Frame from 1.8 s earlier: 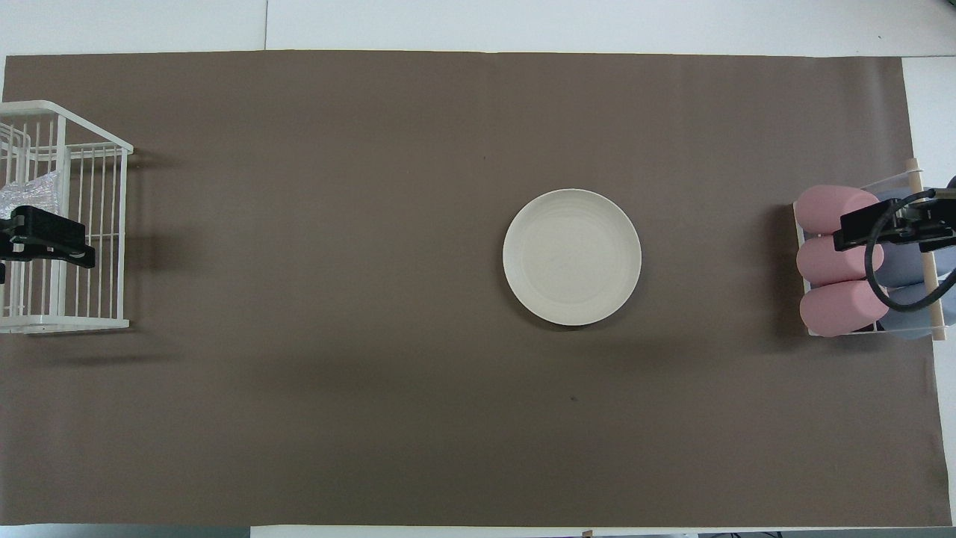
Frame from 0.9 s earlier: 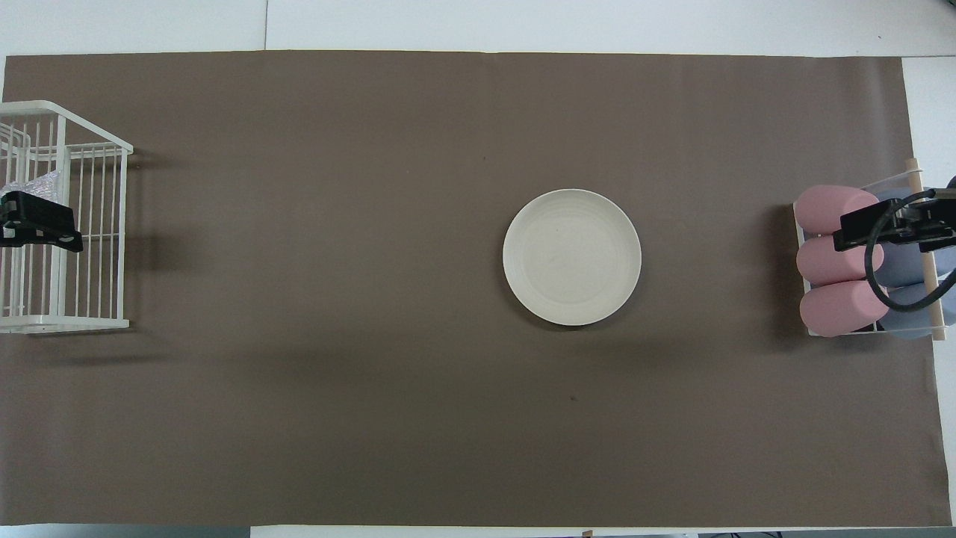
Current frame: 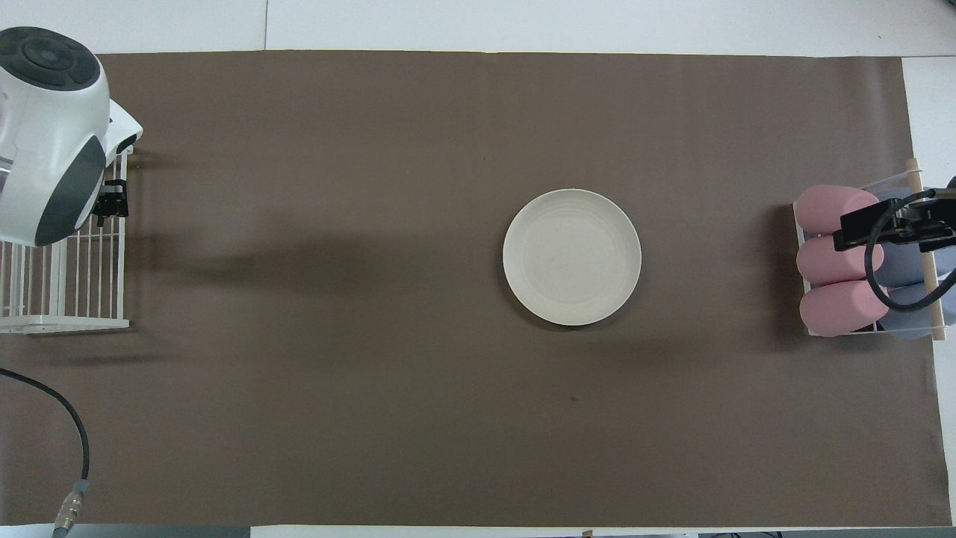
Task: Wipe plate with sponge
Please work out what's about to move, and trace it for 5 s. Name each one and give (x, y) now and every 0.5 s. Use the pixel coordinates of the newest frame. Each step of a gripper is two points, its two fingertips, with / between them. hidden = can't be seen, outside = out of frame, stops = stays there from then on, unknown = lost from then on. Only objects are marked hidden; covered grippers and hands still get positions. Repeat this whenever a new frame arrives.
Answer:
silver mesh sponge: hidden (30, 202) (29, 205) (41, 216) (109, 242) (184, 264) (290, 294) (408, 357) (454, 391) (446, 397) (444, 399)
robot's left gripper: (92, 201)/(11, 190) (78, 190)/outside (49, 188)/(26, 184) (50, 193)/(46, 193) (122, 221)/(117, 222) (163, 237)/(161, 240) (258, 267)/(258, 270) (397, 337)/(397, 338) (429, 371)/(429, 371) stops
robot's right gripper: (921, 241)/(840, 240) (921, 241)/(840, 240) (921, 241)/(840, 240) (921, 241)/(840, 240) (921, 241)/(840, 240) (916, 253)/(834, 239) (833, 293)/(757, 251) (668, 354)/(615, 280) (528, 413)/(506, 324) (461, 454)/(447, 370) (463, 456)/(450, 373)

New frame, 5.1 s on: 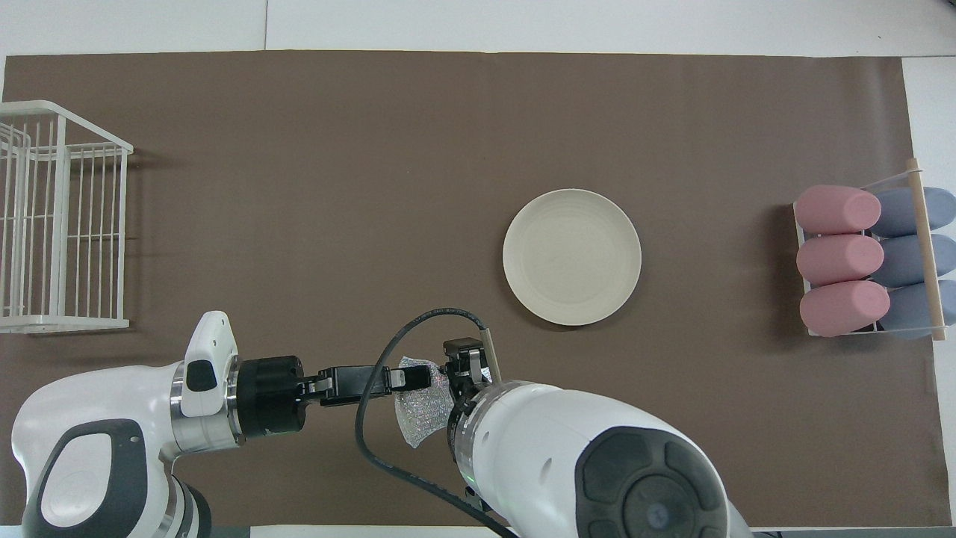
silver mesh sponge: (444, 399) (443, 400) (437, 408) (481, 345) (507, 308) (524, 294) (561, 286) (581, 274) (537, 285) (570, 269) (560, 271)
robot's left gripper: (426, 373)/(425, 373) (429, 382)/(428, 382) (428, 385)/(427, 386) (411, 378)/(408, 387) (381, 374)/(365, 382) (344, 367)/(310, 369) (296, 366)/(249, 366) (288, 351)/(238, 355) stops
robot's right gripper: (462, 454)/(450, 373) (456, 420)/(452, 395) (454, 411)/(452, 403) (486, 357)/(483, 350) (525, 292)/(523, 287) (538, 293)/(536, 289) (593, 265)/(590, 261) (563, 274)/(560, 270) (548, 275)/(546, 271) (584, 257)/(582, 253) (541, 279)/(539, 275)

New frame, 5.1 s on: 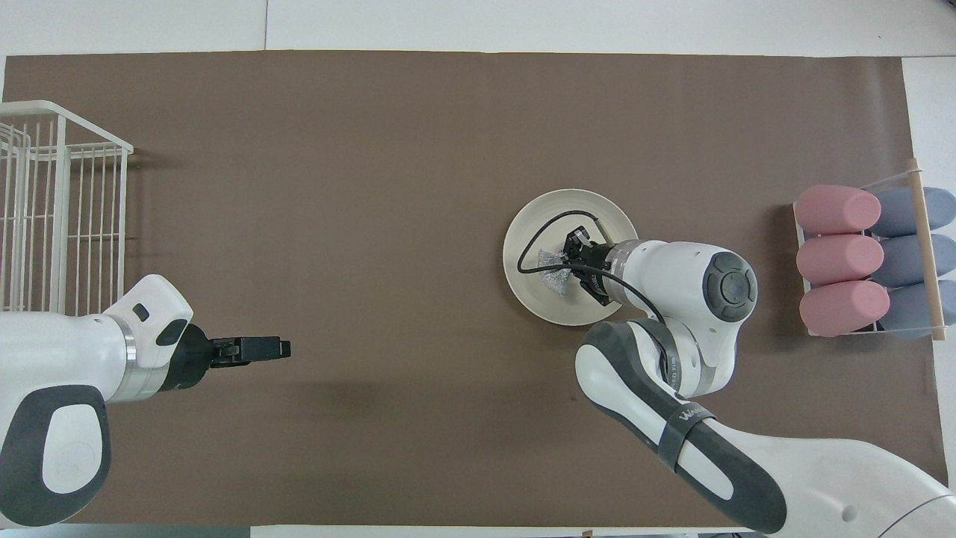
silver mesh sponge: (557, 272) (526, 292) (514, 322) (472, 383) (462, 389) (462, 389) (462, 389) (467, 386) (472, 383) (454, 376) (402, 370)
robot's left gripper: (285, 347)/(235, 354) (280, 344)/(231, 352) (311, 318)/(283, 342) (352, 316)/(342, 347) (446, 358)/(427, 382) (450, 364)/(431, 387) (461, 373)/(445, 390) (457, 380)/(456, 382) (458, 382)/(456, 383) (438, 375)/(437, 377) (378, 368)/(376, 369)
robot's right gripper: (541, 279)/(538, 275) (535, 289)/(532, 284) (534, 346)/(531, 338) (491, 392)/(489, 384) (492, 390)/(490, 381) (492, 390)/(490, 381) (493, 389)/(490, 381) (494, 388)/(491, 380) (511, 398)/(498, 370) (636, 369)/(568, 317) (770, 309)/(688, 284)

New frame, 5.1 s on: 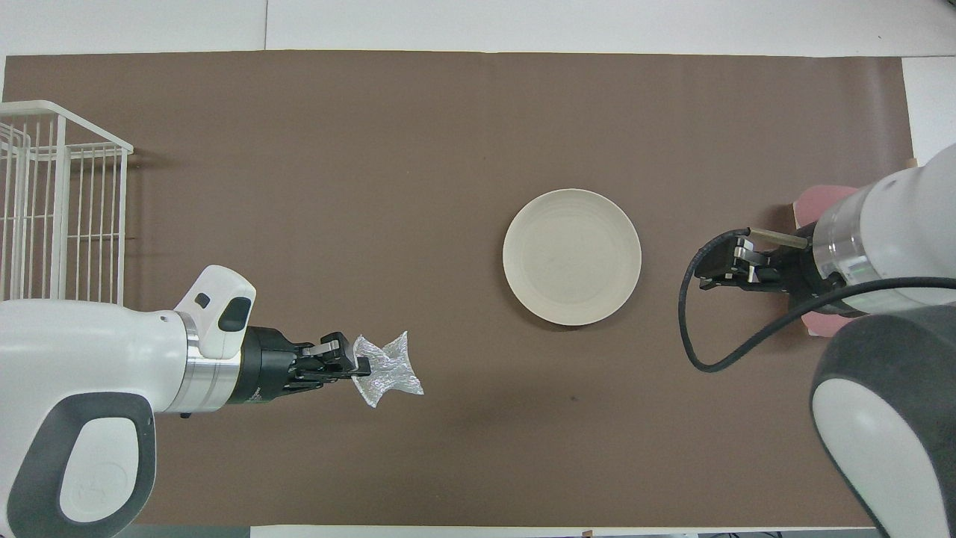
silver mesh sponge: (385, 369) (316, 363) (209, 377) hidden hidden hidden hidden hidden (47, 212) (45, 211) hidden
robot's left gripper: (363, 365)/(360, 366) (283, 358)/(279, 359) (166, 355)/(161, 356) (83, 318)/(78, 318) outside (15, 194)/(11, 194) (41, 202)/(37, 202) (55, 208)/(43, 207) (90, 206)/(18, 202) (98, 208)/(20, 207) (81, 226)/outside
robot's right gripper: (789, 301)/(707, 281) (870, 263)/(791, 259) (891, 233)/(810, 241) (914, 245)/(835, 248) (921, 243)/(841, 245) stops

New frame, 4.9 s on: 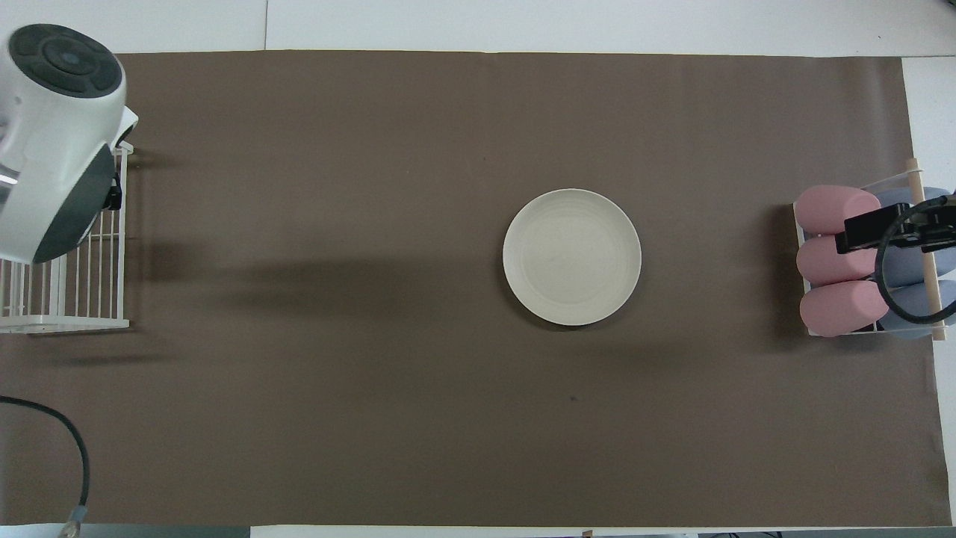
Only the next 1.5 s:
robot's left gripper: (79, 218)/outside (67, 260)/outside (109, 262)/(27, 281) (94, 246)/(10, 266)

